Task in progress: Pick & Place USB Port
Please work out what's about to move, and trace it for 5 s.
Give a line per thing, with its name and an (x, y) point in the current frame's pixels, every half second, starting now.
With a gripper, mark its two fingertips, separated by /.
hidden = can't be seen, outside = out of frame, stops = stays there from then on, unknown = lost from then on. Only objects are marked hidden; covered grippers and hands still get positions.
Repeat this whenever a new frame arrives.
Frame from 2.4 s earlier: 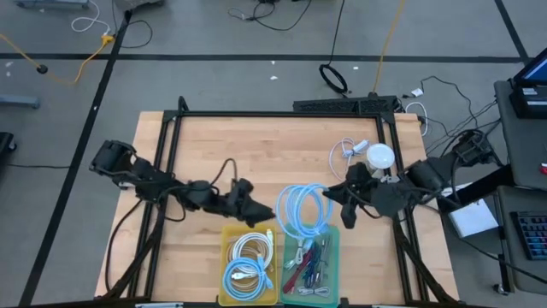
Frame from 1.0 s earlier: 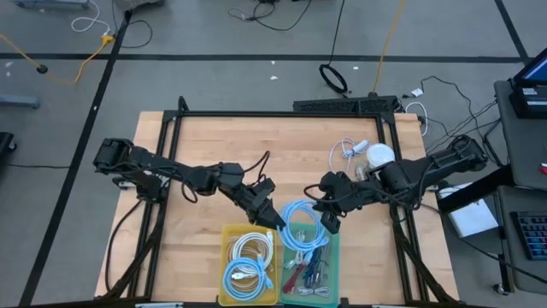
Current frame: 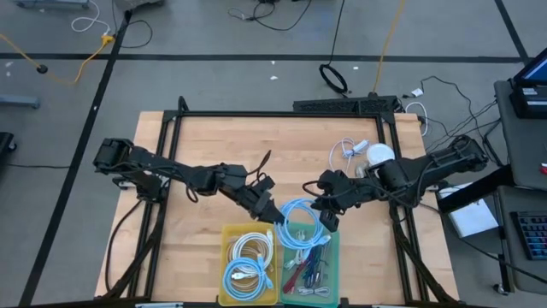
coiled light blue cable: (300, 224) (298, 222) (297, 221) (294, 219) (290, 229) (279, 243) (262, 253) (251, 259) stops
robot's left gripper: (284, 225)/(287, 223) (289, 217)/(290, 215) (292, 214)/(292, 212) (293, 209)/(289, 207) (289, 227)/(289, 227) (267, 257)/(267, 257) (243, 273)/(243, 273) (236, 268)/(237, 268) (233, 265)/(239, 267) (232, 243)/(240, 249) (233, 229)/(240, 236)
robot's right gripper: (311, 206)/(311, 205) (311, 203)/(311, 203) (308, 201)/(308, 201) (307, 199)/(307, 199) (306, 202)/(307, 201) (300, 223)/(298, 216) (310, 223)/(307, 213) (311, 223)/(309, 213) (309, 218)/(308, 208) (306, 215)/(306, 205) (302, 218)/(302, 208)

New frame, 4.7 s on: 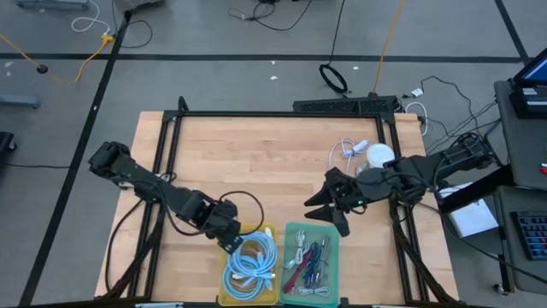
robot's left gripper: (224, 235)/(232, 241) (231, 202)/(235, 207) (206, 129)/(206, 129) (187, 125)/(187, 125) (214, 161)/(214, 161) (214, 162)/(214, 162) (214, 163)/(214, 163) (214, 163)/(214, 163) (214, 164)/(214, 164) (213, 165)/(213, 165) (213, 170)/(214, 170)
robot's right gripper: (305, 215)/(305, 206) (301, 216)/(302, 206) (322, 167)/(323, 162) (332, 147)/(332, 147) (356, 161)/(356, 161) (354, 172)/(354, 172) (350, 182)/(350, 182) (351, 195)/(351, 195) (349, 205)/(349, 205) (343, 210)/(343, 210) (343, 209)/(343, 209)

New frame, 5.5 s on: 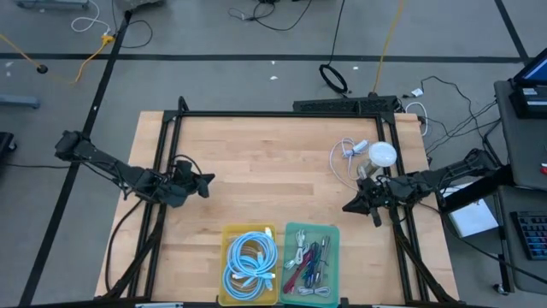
robot's right gripper: (343, 210)/(343, 210) (346, 223)/(346, 223) (352, 236)/(352, 236) (347, 244)/(347, 244) (339, 246)/(339, 246) (331, 243)/(331, 243) (322, 243)/(322, 243) (324, 218)/(324, 218) (321, 216)/(321, 216) (325, 229)/(325, 229) (325, 240)/(325, 240)

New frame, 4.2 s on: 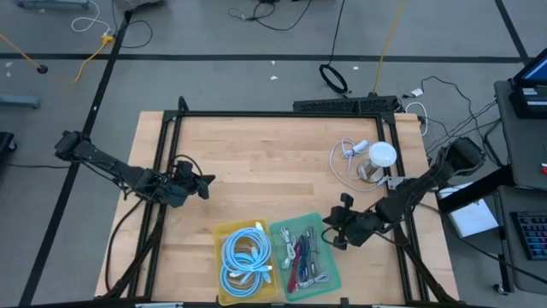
green tray of cables: (304, 257) (303, 257) (303, 257) (303, 257) (304, 266) stops
robot's left gripper: (216, 177)/(216, 177) (216, 177)/(216, 177) (216, 177)/(216, 177) (217, 177)/(217, 177) (217, 178)/(217, 178) (217, 178)/(217, 178) (218, 179)/(218, 179) (222, 187)/(222, 187) (237, 198)/(237, 198) (255, 232)/(255, 232) (278, 291)/(278, 291)
robot's right gripper: (323, 221)/(323, 221) (323, 234)/(323, 234) (320, 225)/(320, 225) (309, 206)/(309, 206) (313, 219)/(313, 219) (318, 219)/(318, 219) (309, 255)/(309, 255) (357, 303)/(357, 303) outside outside outside

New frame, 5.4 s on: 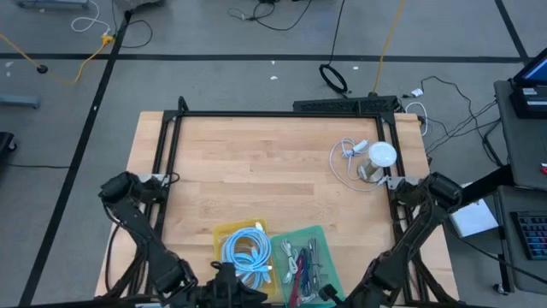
green tray of cables: (306, 269) (306, 269) (306, 269) (306, 269) (305, 268) (305, 265) (304, 261) (303, 256) stops
robot's left gripper: (269, 298)/(269, 298) (268, 296)/(268, 296) (267, 296)/(267, 296) (267, 295)/(267, 295) (267, 296)/(267, 296) (267, 296)/(267, 296) (266, 297)/(266, 297) (266, 297)/(266, 297) (266, 298)/(266, 298) (256, 296)/(256, 296) (225, 296)/(225, 296)
robot's right gripper: outside outside outside outside outside outside (311, 305)/(311, 305) (307, 304)/(307, 304) (300, 304)/(300, 304) (341, 265)/(341, 265) (359, 250)/(359, 250)

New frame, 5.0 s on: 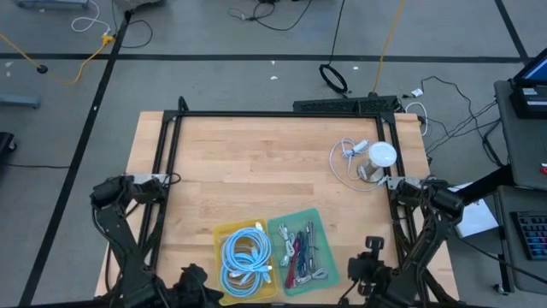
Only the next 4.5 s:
robot's left gripper: (225, 296)/(225, 296) (221, 296)/(221, 296) (219, 294)/(219, 294) (222, 245)/(222, 245) (277, 203)/(277, 203) (299, 198)/(299, 198) (304, 216)/(304, 216) (285, 197)/(285, 197) (254, 206)/(254, 206) (259, 220)/(259, 220)
robot's right gripper: (359, 250)/(359, 250) (335, 273)/(335, 273) (329, 279)/(329, 279) (336, 278)/(336, 278) (338, 258)/(338, 258) (336, 260)/(336, 260) (337, 261)/(337, 261) (336, 261)/(336, 261) (334, 263)/(334, 263) (333, 266)/(333, 266)

